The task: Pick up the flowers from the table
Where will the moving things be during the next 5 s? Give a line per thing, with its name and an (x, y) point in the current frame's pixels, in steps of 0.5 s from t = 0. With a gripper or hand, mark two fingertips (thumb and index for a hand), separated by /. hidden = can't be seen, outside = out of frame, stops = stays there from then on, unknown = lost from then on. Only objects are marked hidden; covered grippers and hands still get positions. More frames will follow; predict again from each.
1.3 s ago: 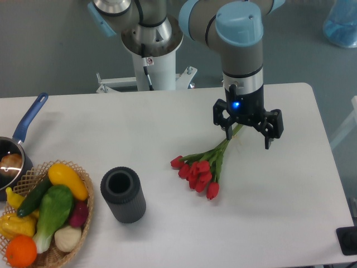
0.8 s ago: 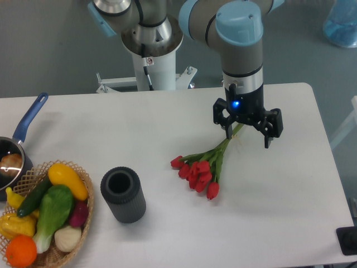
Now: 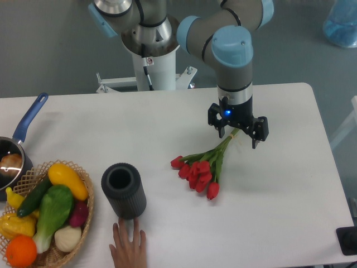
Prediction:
bunch of red tulips: (205, 166) (205, 166) (205, 166) (205, 166) (205, 166) (207, 167) (210, 173) (216, 183) (220, 194) (219, 196) (218, 198)
human hand: (111, 245)/(115, 224) (102, 267)/(109, 255) outside outside outside outside outside outside outside outside outside
gripper: (253, 145)/(223, 136) (249, 143)/(224, 128) (244, 147)/(221, 132) (239, 149)/(217, 133) (234, 148)/(220, 138) (231, 146)/(224, 142) (233, 147)/(229, 144) (240, 156)/(235, 153) (243, 166)/(238, 164) (235, 173)/(229, 171) (238, 172)/(231, 170)

